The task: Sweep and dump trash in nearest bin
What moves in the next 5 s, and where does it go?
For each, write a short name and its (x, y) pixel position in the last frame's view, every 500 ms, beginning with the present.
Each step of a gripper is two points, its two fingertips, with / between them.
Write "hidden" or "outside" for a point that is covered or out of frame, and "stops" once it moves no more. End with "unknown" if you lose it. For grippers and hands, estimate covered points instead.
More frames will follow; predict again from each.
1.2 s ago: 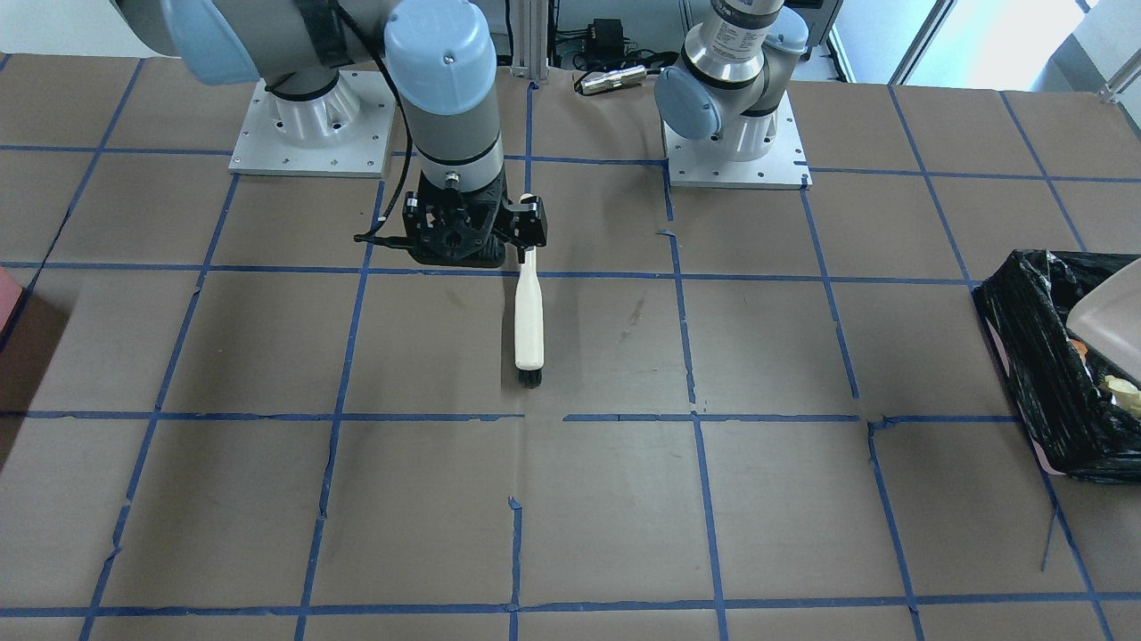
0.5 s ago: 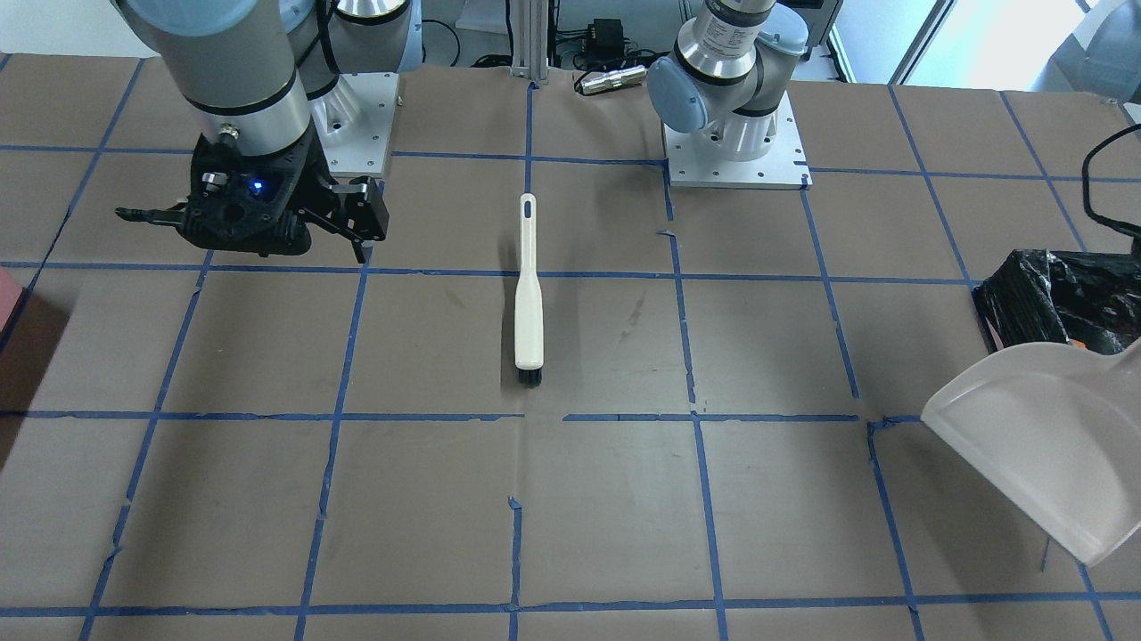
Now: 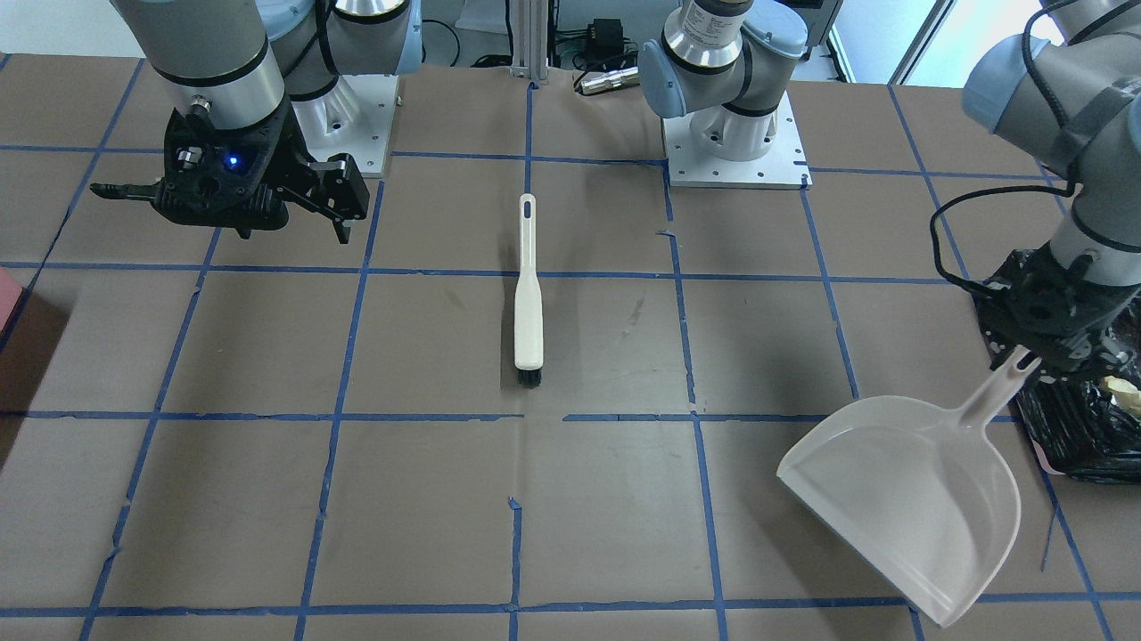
white plastic dustpan: (913, 490) (824, 514) (737, 535) (669, 528) (600, 521) (552, 511) (536, 498) (528, 489) stops
robot's left gripper: (1034, 384)/(1007, 367) (899, 405)/(873, 391) (797, 417)/(771, 408) (690, 418)/(665, 412) (620, 394)/(596, 389) (590, 383)/(566, 379) (565, 371)/(541, 368) (552, 361)/(529, 359) (562, 356)/(525, 353) (654, 342)/(580, 340) (806, 283)/(727, 283)
robot's right gripper: (342, 239)/(252, 233) (348, 242)/(261, 237) (348, 245)/(262, 239) (348, 245)/(261, 241) (335, 247)/(247, 243) (286, 245)/(195, 241) (283, 243)/(192, 240) (287, 241)/(195, 238) (288, 240)/(197, 237) (277, 239)/(183, 237) (273, 239)/(179, 237)

